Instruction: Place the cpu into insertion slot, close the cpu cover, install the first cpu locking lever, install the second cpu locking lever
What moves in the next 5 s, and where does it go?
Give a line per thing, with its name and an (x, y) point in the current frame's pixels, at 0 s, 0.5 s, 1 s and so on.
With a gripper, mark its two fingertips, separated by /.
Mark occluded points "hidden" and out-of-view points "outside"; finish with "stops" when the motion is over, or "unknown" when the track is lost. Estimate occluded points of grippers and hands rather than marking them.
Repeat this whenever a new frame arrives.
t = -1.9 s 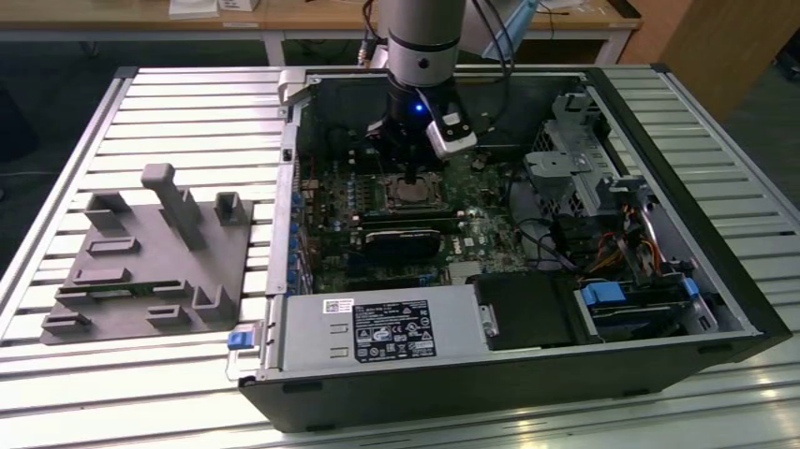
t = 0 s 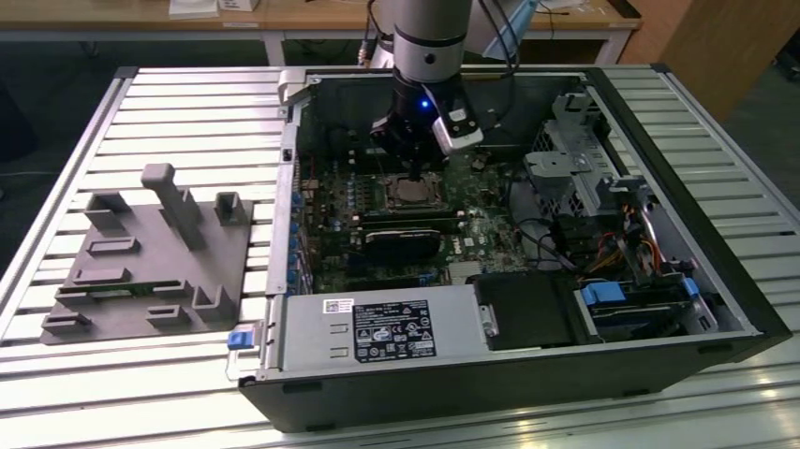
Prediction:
gripper: (414, 183)/(414, 183) (414, 182)/(414, 182) (413, 182)/(412, 182) (411, 183)/(410, 183) (408, 183)/(408, 183) (406, 183)/(406, 183) (403, 183)/(403, 183) (399, 183)/(398, 183) (393, 183)/(393, 183) (388, 184)/(388, 184) (383, 184)/(383, 184)

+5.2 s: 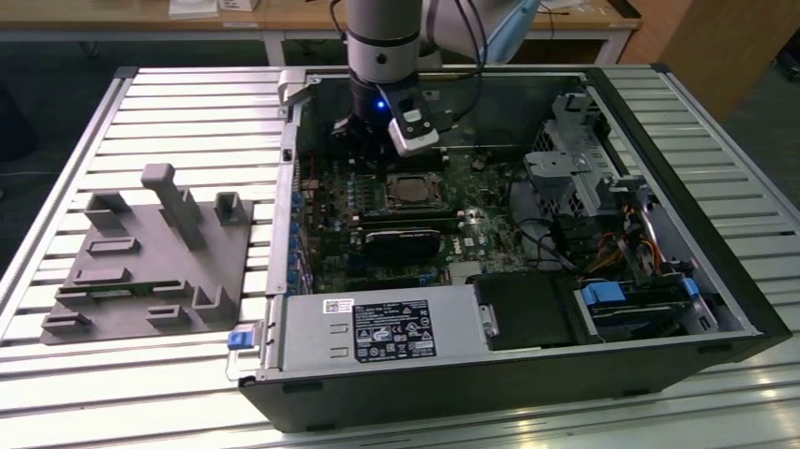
gripper: (382, 184)/(381, 184) (379, 184)/(378, 184) (378, 184)/(377, 184) (378, 181)/(377, 181) (377, 180)/(377, 180) (373, 179)/(373, 179) (371, 175)/(370, 175) (368, 170)/(367, 170) (366, 163)/(366, 163) stops

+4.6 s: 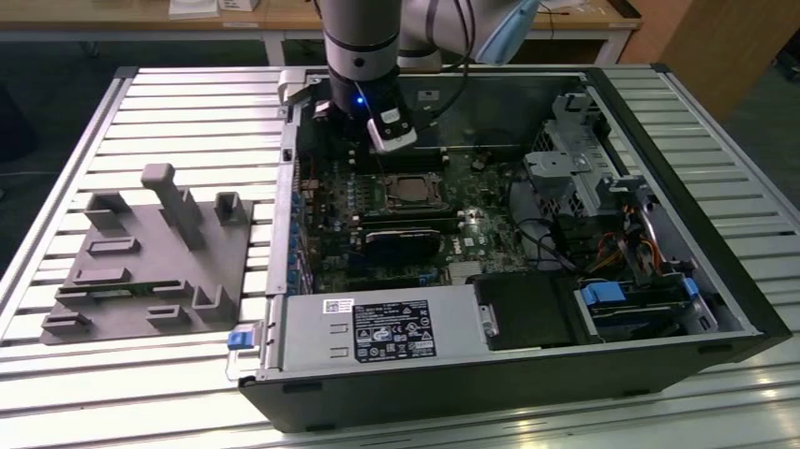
metal CPU locking lever: (378, 158) (384, 160) (391, 161) (398, 163) (405, 164) stops
gripper: (366, 159)/(365, 159) (368, 159)/(368, 159) (377, 159)/(376, 159) (387, 158)/(387, 158) (397, 158)/(397, 158) (398, 158)/(398, 158) (398, 159)/(398, 159) (399, 161)/(399, 161) (399, 164)/(399, 164) (403, 165)/(402, 165) (408, 167)/(408, 167)

